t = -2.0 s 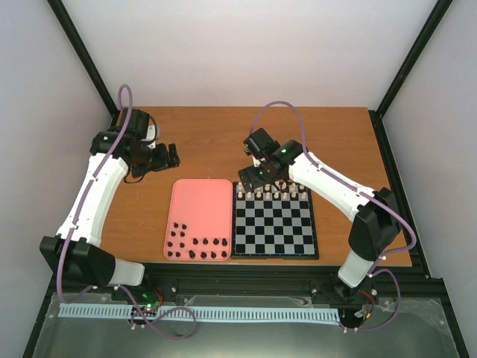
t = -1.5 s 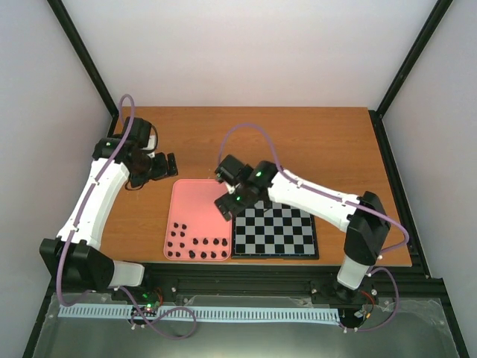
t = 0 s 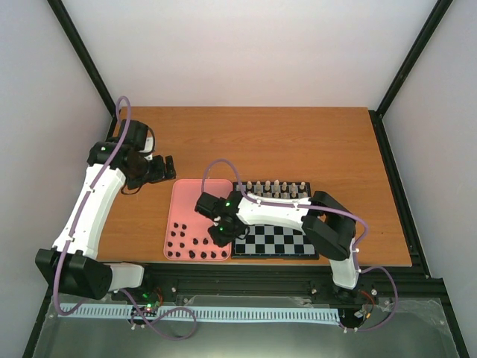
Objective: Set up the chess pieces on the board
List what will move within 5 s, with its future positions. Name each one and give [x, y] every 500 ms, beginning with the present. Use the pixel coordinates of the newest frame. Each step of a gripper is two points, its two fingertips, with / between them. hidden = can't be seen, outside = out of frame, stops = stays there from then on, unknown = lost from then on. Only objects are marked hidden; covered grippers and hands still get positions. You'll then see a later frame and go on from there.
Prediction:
robot's right gripper: [220, 242]/[227, 237] [225, 240]/[226, 239] [221, 221]/[222, 221] [262, 231]/[263, 231] [268, 241]/[270, 241] [269, 243]/[270, 243] [269, 245]/[272, 245] [266, 246]/[274, 244] [245, 229]/[260, 224] [216, 229]/[228, 224] [213, 241]/[223, 236]

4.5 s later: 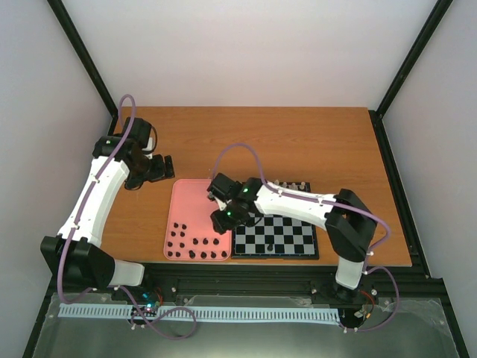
black chess piece: [216, 242] [216, 242] [216, 242] hidden hidden hidden hidden hidden hidden hidden [259, 248]
robot's left gripper: [143, 182]/[172, 174] [142, 183]/[171, 175] [142, 183]/[171, 175] [142, 184]/[171, 176] [142, 186]/[171, 178] [142, 186]/[171, 178] [143, 186]/[172, 178] [143, 186]/[172, 178] [143, 187]/[172, 179] [144, 187]/[172, 179] [144, 193]/[172, 185]
robot's right gripper: [215, 230]/[227, 225] [213, 241]/[223, 236] [211, 240]/[217, 237] [213, 241]/[217, 239] [216, 239]/[217, 238] [242, 237]/[243, 236] [258, 246]/[259, 246] [258, 246]/[261, 245] [256, 248]/[263, 246] [236, 235]/[247, 230] [205, 234]/[216, 228]

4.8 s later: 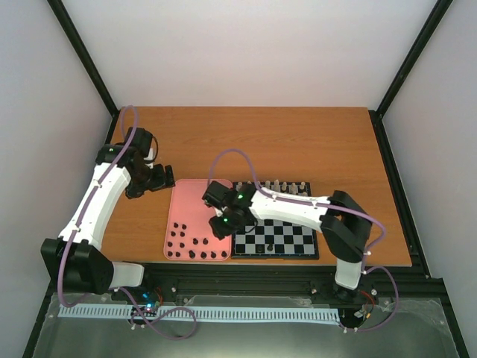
robot's right gripper: [215, 235]/[226, 229] [199, 242]/[209, 236] [201, 244]/[208, 239] [203, 244]/[208, 241] [206, 241]/[208, 240] [224, 233]/[226, 232] [246, 245]/[248, 244] [248, 247]/[250, 246] [248, 249]/[251, 247] [241, 245]/[249, 241] [208, 231]/[222, 223]

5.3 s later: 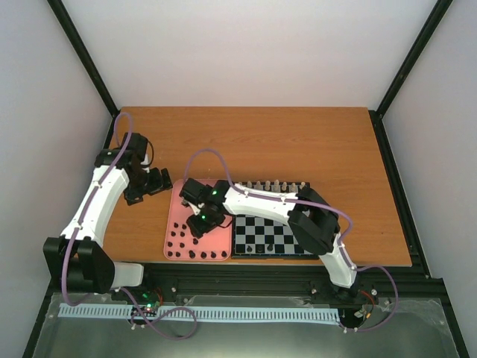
black chess piece: [195, 241] [195, 241] hidden hidden hidden hidden hidden hidden hidden hidden [240, 248]
robot's right gripper: [193, 235]/[205, 228] [191, 242]/[199, 236] [192, 240]/[196, 238] [195, 239]/[196, 238] [214, 230]/[215, 229] [237, 241]/[238, 240] [236, 243]/[237, 243] [239, 245]/[240, 245] [239, 246]/[241, 245] [236, 247]/[243, 244] [219, 234]/[231, 229]

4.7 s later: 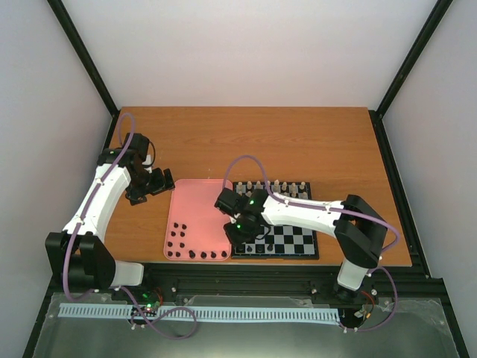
robot's right gripper: [231, 242]/[241, 237] [207, 240]/[218, 234] [200, 246]/[211, 239] [187, 259]/[196, 251] [188, 257]/[196, 250] [190, 256]/[195, 251] [192, 252]/[194, 250] [231, 219]/[233, 218] [276, 239]/[279, 238] [279, 244]/[281, 243] [279, 247]/[281, 246]

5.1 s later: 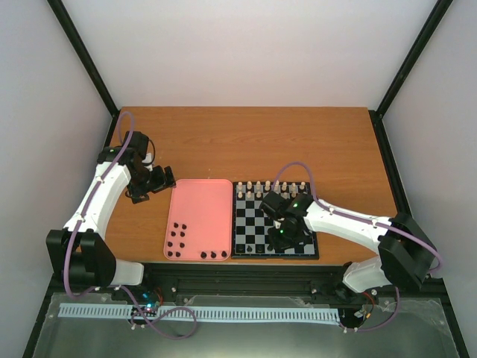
robot's right gripper: [279, 247]/[282, 247] [279, 249]/[282, 248] [277, 249]/[287, 246] [273, 227]/[285, 225] [208, 231]/[218, 225] [196, 255]/[205, 248] [199, 254]/[205, 249] [200, 256]/[204, 253] [202, 244]/[203, 243] [272, 213]/[274, 212] [291, 234]/[293, 234]

